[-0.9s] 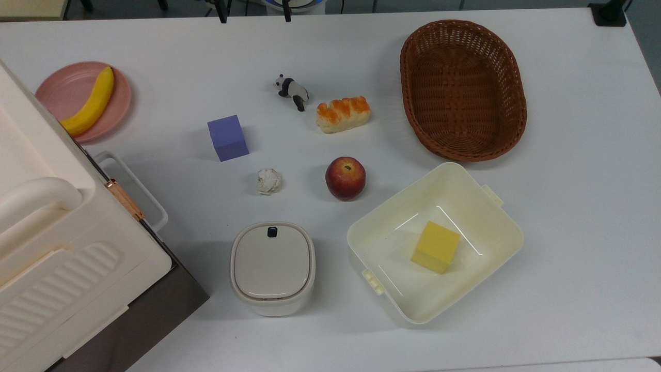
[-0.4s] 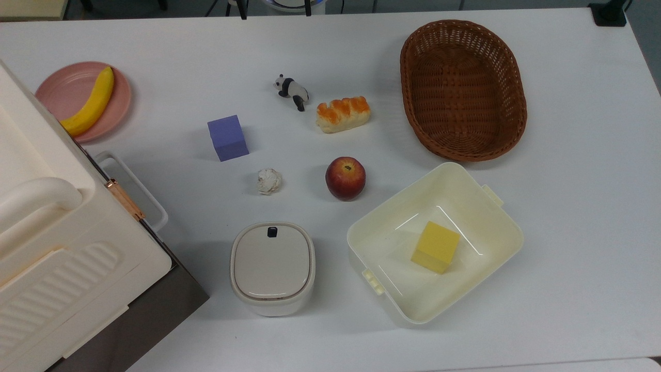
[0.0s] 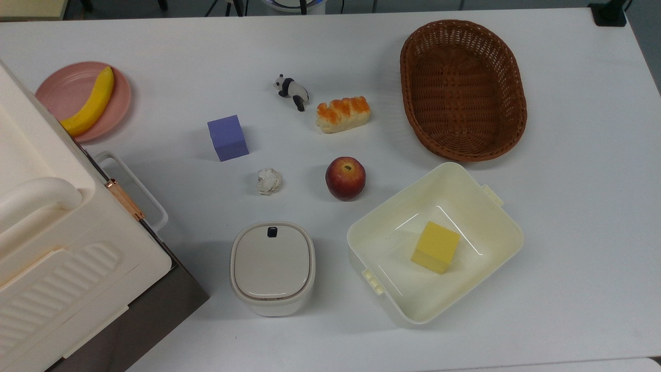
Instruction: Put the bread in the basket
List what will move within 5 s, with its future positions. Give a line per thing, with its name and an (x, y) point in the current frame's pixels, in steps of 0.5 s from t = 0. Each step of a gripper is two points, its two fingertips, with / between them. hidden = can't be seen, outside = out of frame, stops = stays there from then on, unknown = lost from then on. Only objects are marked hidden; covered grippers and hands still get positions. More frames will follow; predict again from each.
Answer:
gripper: (242, 14)/(299, 12) (257, 15)/(314, 17) (292, 48)/(331, 20) (309, 76)/(315, 35) (344, 86)/(338, 47) (350, 101)/(343, 64) (345, 110)/(337, 74) (354, 116)/(347, 79) (352, 119)/(346, 82) (348, 126)/(342, 92) (344, 118)/(342, 110)

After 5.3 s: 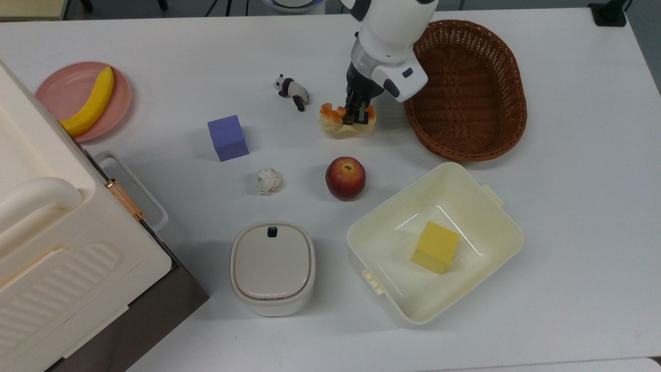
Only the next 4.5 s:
golden bread roll: (347, 119) (382, 110) (419, 86) (453, 64) (440, 98) stops
gripper: (348, 122)/(348, 115) (382, 115)/(384, 108) (434, 78)/(435, 71) (453, 69)/(455, 58) (449, 82)/(454, 48) (430, 85)/(443, 52) (338, 77)/(379, 58) (247, 40)/(305, 38) (247, 24)/(303, 33) (241, 12)/(298, 14)

